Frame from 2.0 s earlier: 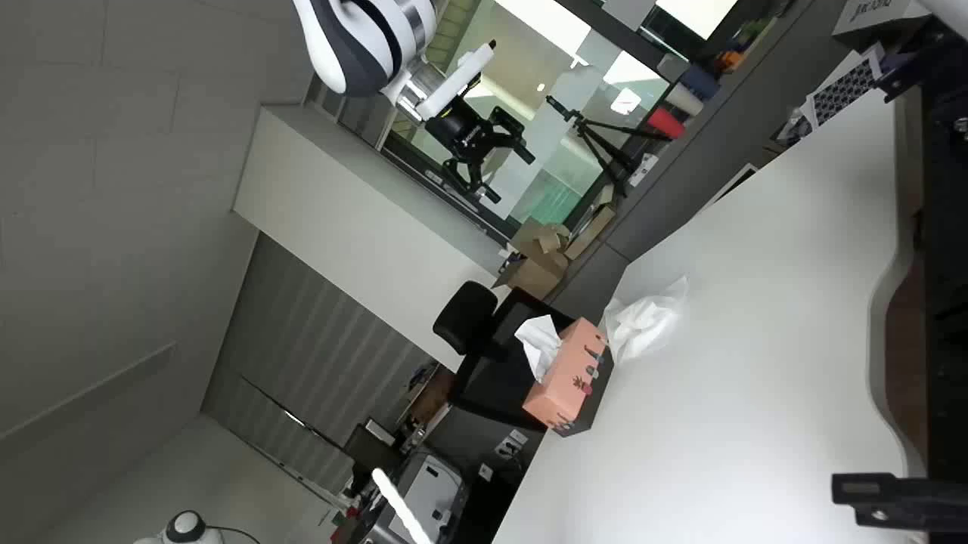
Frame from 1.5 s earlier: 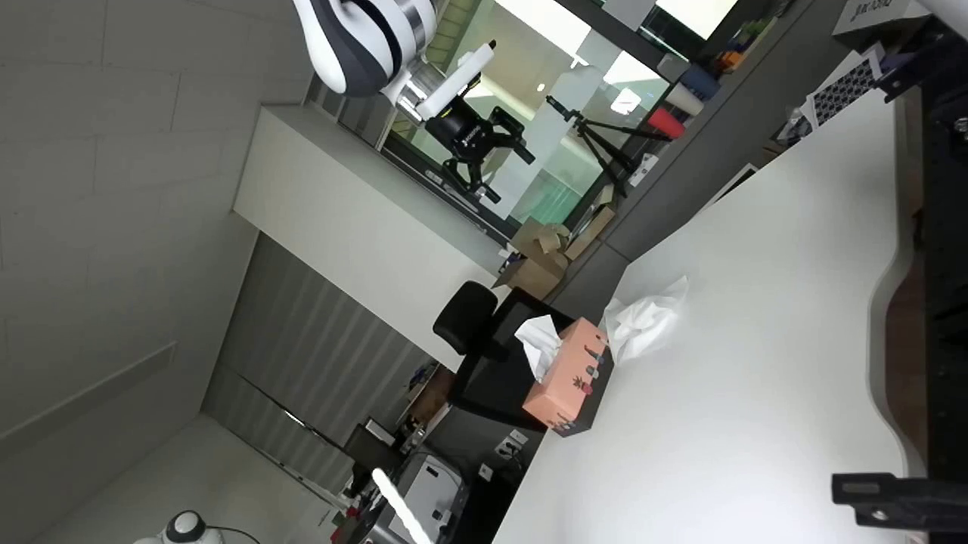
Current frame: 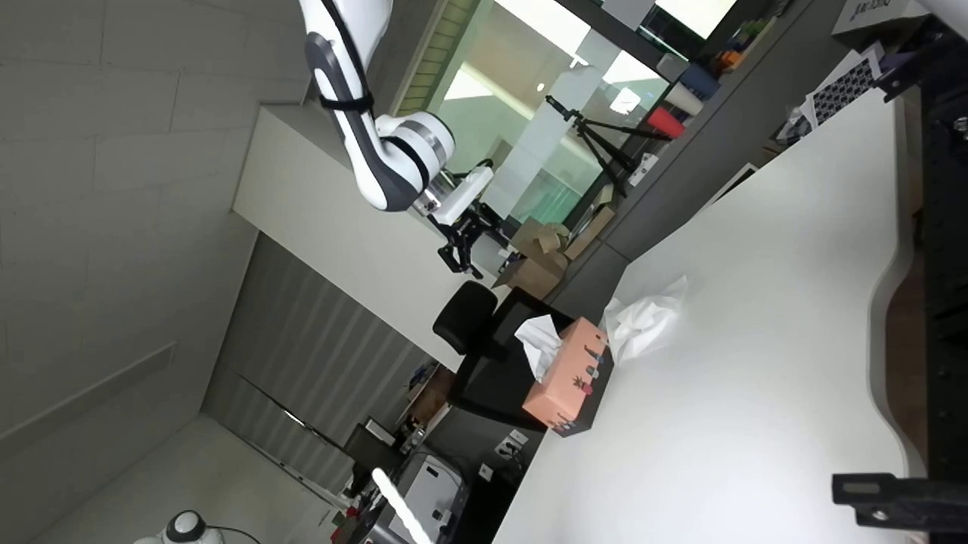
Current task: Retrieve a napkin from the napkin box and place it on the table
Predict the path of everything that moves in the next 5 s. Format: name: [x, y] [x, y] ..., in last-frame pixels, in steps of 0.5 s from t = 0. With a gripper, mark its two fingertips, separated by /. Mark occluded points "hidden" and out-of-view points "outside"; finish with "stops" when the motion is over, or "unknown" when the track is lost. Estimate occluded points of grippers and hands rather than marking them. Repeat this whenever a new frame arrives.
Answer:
black robot gripper: [481, 278]/[510, 248] [481, 280]/[508, 249] [481, 280]/[508, 249] [483, 281]/[508, 252] [490, 286]/[511, 264] [494, 288]/[509, 273] [499, 291]/[507, 281] [502, 302]/[509, 292] [505, 314]/[513, 304] [511, 323]/[518, 312] [519, 329]/[527, 318]

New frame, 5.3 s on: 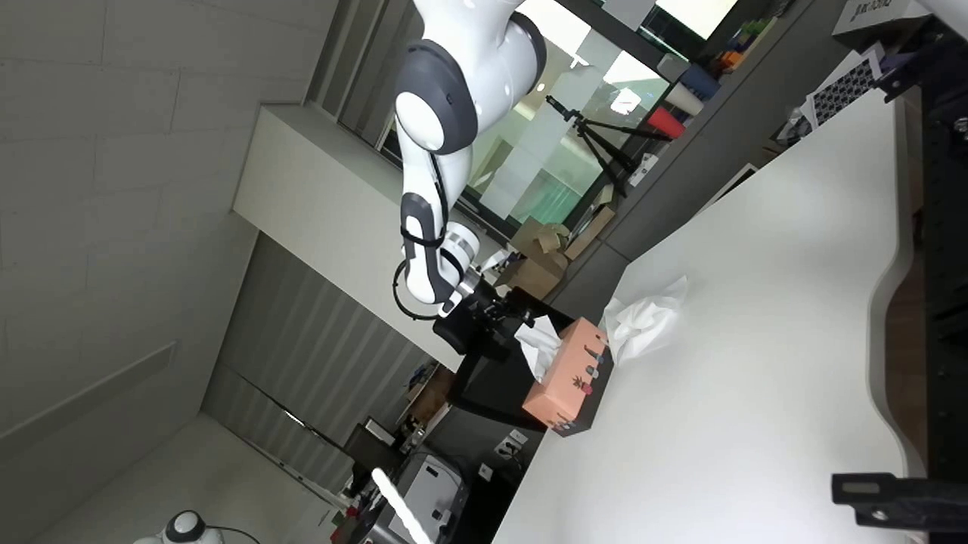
white napkin: [538, 345] [538, 345] [540, 346] [541, 346] [532, 342] [523, 331] [523, 293] [540, 270] [572, 276] [605, 281] [620, 286]
black robot gripper: [525, 332]/[532, 322] [528, 334]/[535, 325] [537, 346]/[542, 337] [538, 344]/[539, 342] [524, 333]/[526, 332] [509, 312]/[510, 311] [507, 275]/[510, 272] [528, 257]/[531, 254] [563, 265]/[566, 262] [599, 273]/[601, 270] [611, 281]/[613, 278]

